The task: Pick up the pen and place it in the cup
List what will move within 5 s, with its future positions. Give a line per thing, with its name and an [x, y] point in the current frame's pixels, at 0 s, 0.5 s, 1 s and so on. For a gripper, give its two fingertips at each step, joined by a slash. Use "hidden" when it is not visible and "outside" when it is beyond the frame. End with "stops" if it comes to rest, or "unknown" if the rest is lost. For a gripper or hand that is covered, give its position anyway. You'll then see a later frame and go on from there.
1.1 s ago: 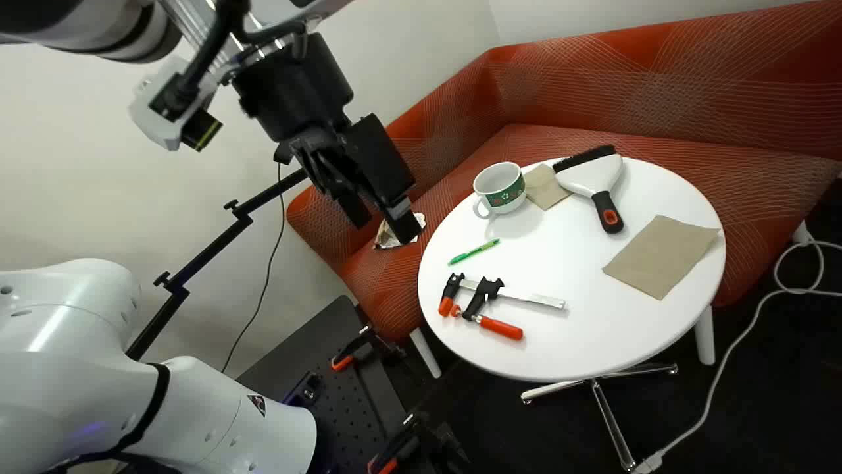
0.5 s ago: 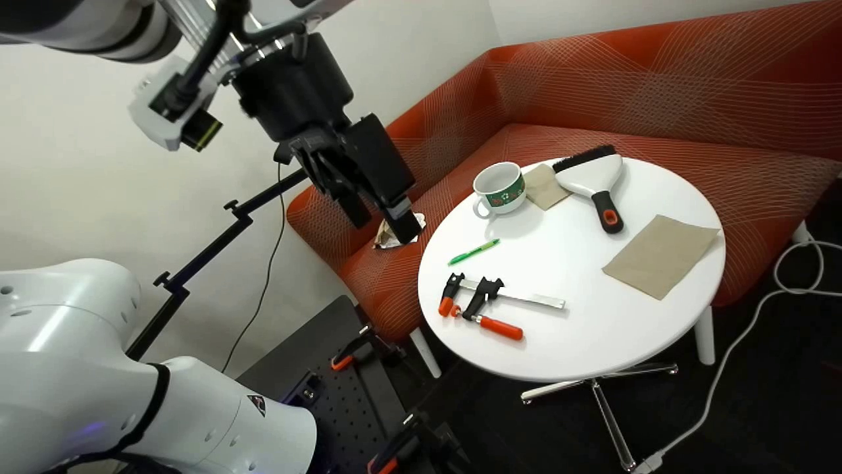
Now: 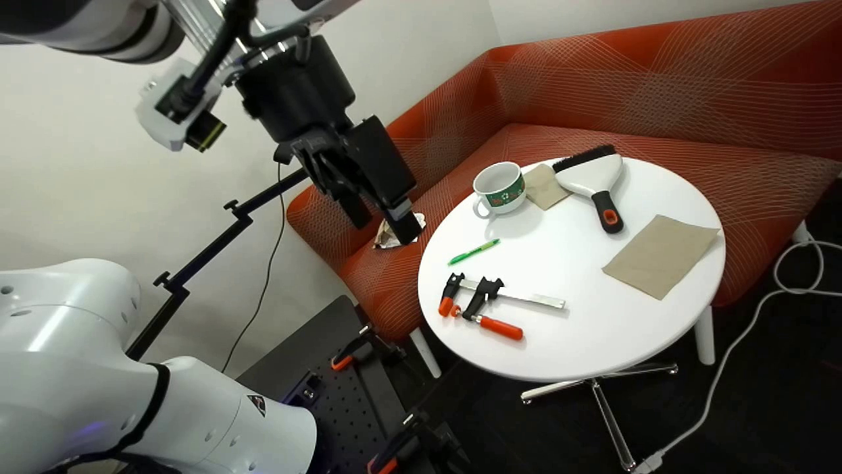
gripper: [414, 235]/[368, 224] [420, 229]/[386, 211] [448, 219]/[423, 200] [448, 226]/[424, 209] [451, 225]/[428, 207] [460, 228]/[440, 209] [468, 240]/[451, 221] [483, 242]/[468, 224] [497, 253]/[482, 234] [499, 255]/[490, 243] [496, 248]/[494, 245]

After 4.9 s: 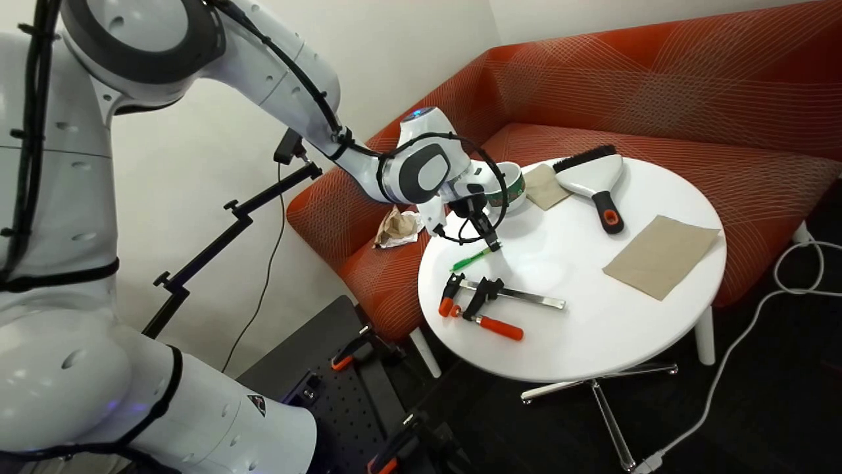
green pen: [475, 257] [465, 236] [448, 192] [433, 163] [432, 159] [439, 152] [463, 140] [479, 143] [488, 155] [495, 164] [499, 173]
gripper: [497, 248]/[495, 245] [488, 228]/[487, 225] [471, 173]/[469, 171] [449, 139]/[445, 140] [445, 136]/[442, 137] [448, 128]/[445, 129] [468, 117]/[464, 119] [489, 114]/[485, 116] [497, 132]/[493, 134] [499, 140]/[495, 141] [507, 139]/[491, 143]

